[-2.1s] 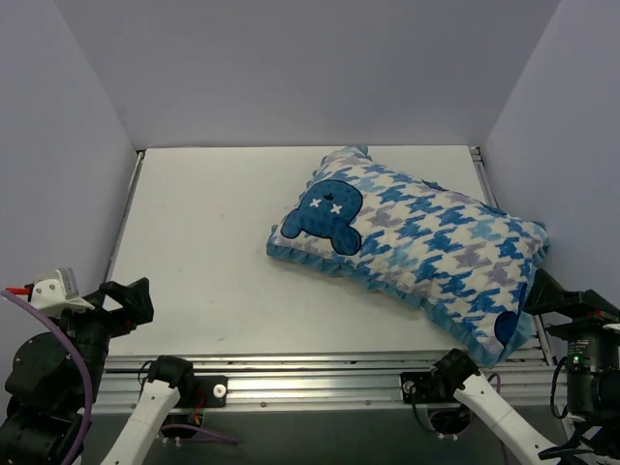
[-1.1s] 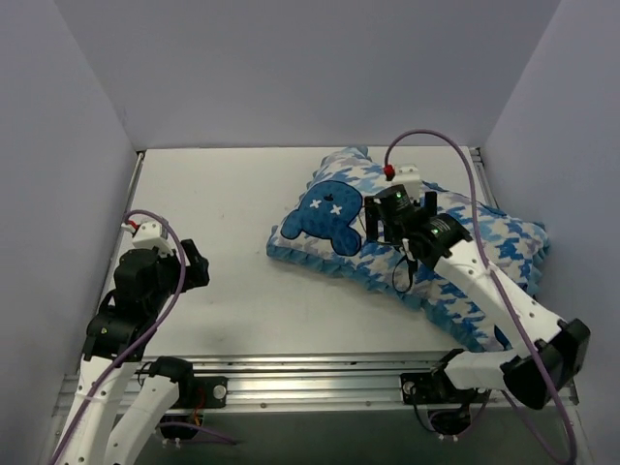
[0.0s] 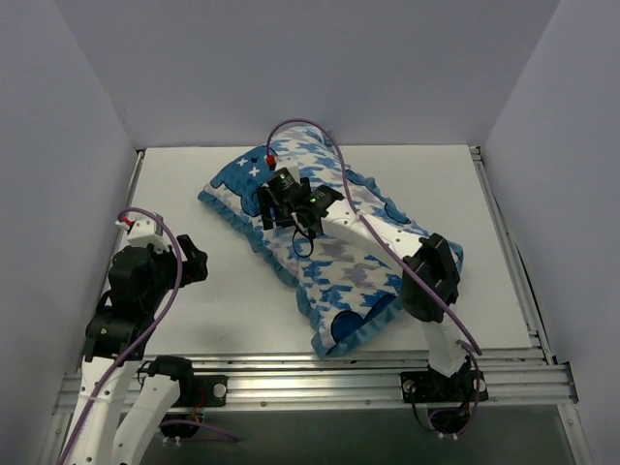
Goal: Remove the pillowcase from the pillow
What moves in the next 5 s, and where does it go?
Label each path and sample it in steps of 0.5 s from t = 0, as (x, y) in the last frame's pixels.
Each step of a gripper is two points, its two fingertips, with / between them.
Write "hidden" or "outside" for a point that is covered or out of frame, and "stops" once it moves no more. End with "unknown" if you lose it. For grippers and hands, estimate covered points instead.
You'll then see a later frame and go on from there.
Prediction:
blue and white ruffled pillowcase: (327, 238) (317, 241) (296, 253) (288, 260) (287, 260) (313, 231) (326, 241) (313, 284) (308, 286) (287, 277) (273, 268)
robot's left gripper: (170, 261)/(205, 255) (186, 260)/(219, 254) (196, 238)/(227, 231) (227, 245)/(256, 238) (238, 263)/(265, 253) (252, 252)/(280, 242) (250, 244)/(278, 235) (209, 251)/(242, 245) (254, 190)/(286, 189) (209, 237)/(237, 225) (206, 239)/(237, 234)
robot's right gripper: (270, 219)/(294, 214) (343, 226)/(371, 222) (267, 283)/(291, 270) (343, 213)/(372, 218) (322, 230)/(341, 235) (316, 200)/(316, 200) (279, 241)/(282, 238) (298, 254)/(329, 243) (349, 290)/(385, 285) (333, 266)/(365, 263) (310, 197)/(341, 190)

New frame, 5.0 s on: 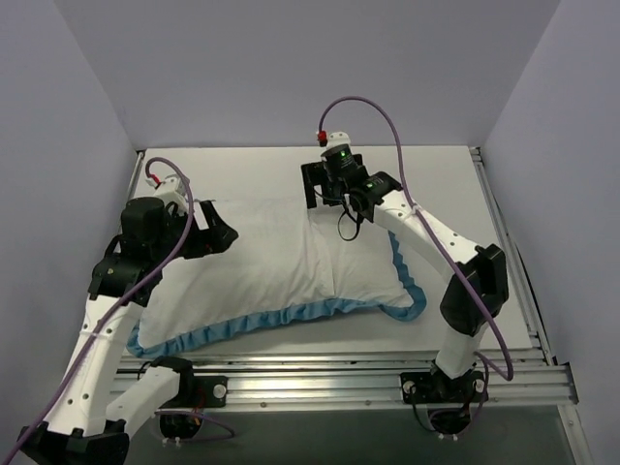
blue and white ruffled pillowcase: (273, 268) (270, 266) (258, 266) (251, 265) (252, 265) (256, 264) (253, 265) (245, 267) (241, 267) (242, 266) (249, 264)
robot's left gripper: (206, 238)/(237, 234) (242, 229)/(272, 227) (227, 247)/(257, 240) (238, 219)/(271, 220) (255, 231)/(286, 230) (254, 236)/(283, 230) (258, 226)/(290, 230) (305, 198)/(337, 212) (314, 220)/(337, 225) (318, 225)/(318, 225) (290, 227)/(290, 227)
robot's right gripper: (310, 197)/(341, 190) (353, 240)/(385, 237) (343, 240)/(363, 239) (332, 212)/(361, 209) (324, 222)/(352, 220) (377, 236)/(385, 238) (355, 233)/(355, 233) (345, 230)/(345, 230) (339, 233)/(339, 233) (350, 233)/(350, 233) (360, 236)/(360, 236)

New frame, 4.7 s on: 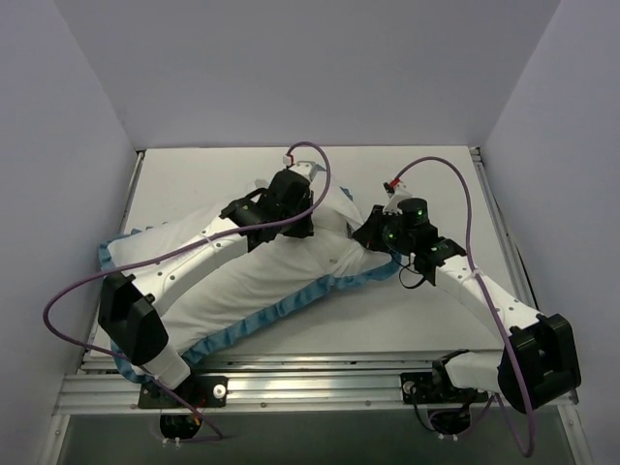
blue and white ruffled pillowcase: (244, 265) (254, 263) (257, 274) (255, 281) (254, 284) (253, 279) (253, 269) (253, 266) (251, 261) (276, 237) (282, 228)
white pillow: (240, 264) (244, 261) (249, 273) (248, 280) (246, 282) (244, 274) (245, 263) (246, 258) (247, 254) (273, 231) (279, 219)
robot's left gripper: (309, 226)/(309, 226) (292, 231)/(292, 231) (318, 281)/(318, 281) (318, 286)/(318, 286) (317, 286)/(317, 286) (298, 288)/(299, 288) (309, 264)/(309, 264) (283, 229)/(318, 234) (229, 283)/(261, 273) (254, 227)/(286, 222) (252, 286)/(276, 279)
robot's right gripper: (354, 234)/(354, 234) (363, 239)/(363, 239) (360, 257)/(368, 258) (342, 219)/(363, 213) (337, 234)/(342, 233) (379, 225)/(379, 225) (372, 224)/(385, 228) (350, 227)/(378, 228) (314, 284)/(341, 275) (307, 287)/(337, 278) (306, 268)/(308, 268)

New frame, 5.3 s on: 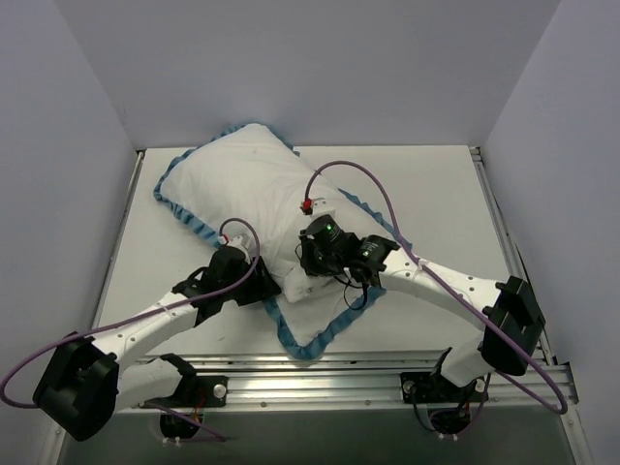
blue and white ruffled pillowcase: (279, 227) (287, 223) (300, 217) (309, 215) (340, 209) (371, 208) (381, 211) (381, 209) (388, 208) stops
white pillow: (276, 214) (289, 221) (310, 233) (319, 244) (330, 236) (342, 225) (348, 224) (349, 223) (353, 220) (354, 217) (348, 215)
robot's left gripper: (265, 293)/(280, 288) (270, 258)/(270, 258) (266, 247)/(268, 246) (233, 249)/(260, 236) (271, 241)/(298, 231) (258, 197)/(288, 193) (301, 248)/(328, 273) (308, 276)/(331, 298) (314, 275)/(314, 275) (322, 265)/(323, 266) (313, 260)/(313, 260)
robot's right gripper: (303, 263)/(304, 263) (317, 242)/(319, 241) (341, 279)/(345, 275) (332, 252)/(361, 236) (347, 260)/(373, 260) (333, 245)/(360, 246) (366, 225)/(396, 233) (369, 246)/(397, 257) (356, 273)/(377, 282) (351, 275)/(367, 282) (354, 271)/(354, 271)

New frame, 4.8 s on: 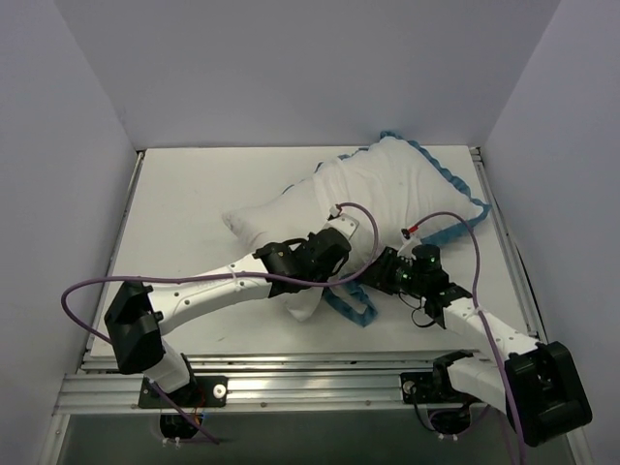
blue and white ruffled pillowcase: (392, 208) (380, 211) (365, 212) (366, 213) (366, 214) (365, 218) (361, 219) (363, 222) (361, 233) (360, 236) (355, 233)
white pillow: (354, 217) (335, 213) (311, 222) (312, 243) (312, 248) (312, 252) (305, 251) (296, 244) (288, 255) (282, 262) (278, 258)
robot's left gripper: (321, 264)/(321, 264) (270, 238)/(271, 238) (243, 248)/(243, 248) (257, 241)/(288, 248) (274, 213)/(298, 213) (297, 217)/(297, 217) (289, 216)/(289, 216) (271, 211)/(272, 211) (244, 231)/(245, 231) (267, 220)/(298, 240) (287, 281)/(310, 308)
robot's right gripper: (354, 276)/(358, 278) (379, 224)/(379, 224) (421, 204)/(421, 204) (404, 227)/(429, 239) (379, 231)/(406, 237) (329, 203)/(358, 198) (321, 200)/(323, 199) (396, 182)/(396, 182) (387, 189)/(390, 190) (371, 211)/(395, 215) (359, 247)/(381, 252)

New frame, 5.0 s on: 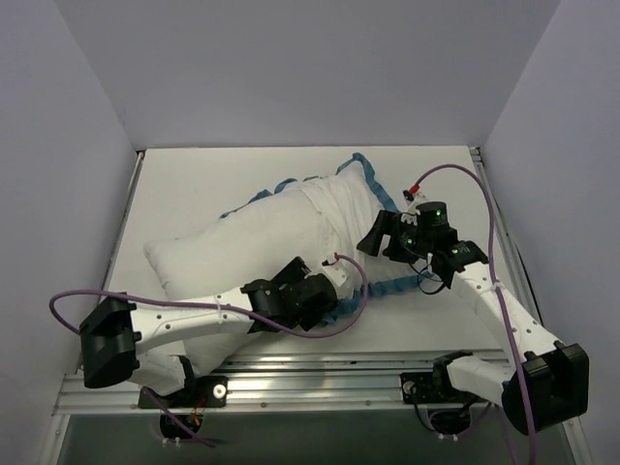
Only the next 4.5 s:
blue and white ruffled pillowcase: (355, 232) (351, 227) (363, 226) (355, 222) (379, 219) (432, 197) (420, 178) (358, 235) (346, 245) (345, 246)
white pillow: (278, 258) (275, 252) (286, 250) (276, 247) (254, 242) (194, 244) (218, 214) (230, 221) (238, 231) (239, 232)
robot's left gripper: (286, 280)/(310, 307) (297, 275)/(298, 276) (300, 259)/(300, 260) (273, 243)/(273, 243) (222, 231)/(223, 231) (180, 214)/(181, 215) (212, 194)/(212, 194) (231, 204)/(248, 201) (184, 192)/(222, 184) (93, 235)/(140, 223)
robot's right gripper: (359, 246)/(380, 251) (356, 259)/(378, 260) (328, 276)/(349, 273) (357, 233)/(358, 233) (426, 184)/(426, 185) (482, 111)/(482, 112) (353, 171)/(353, 171) (291, 275)/(299, 272) (320, 222)/(356, 216) (442, 205)/(486, 215)

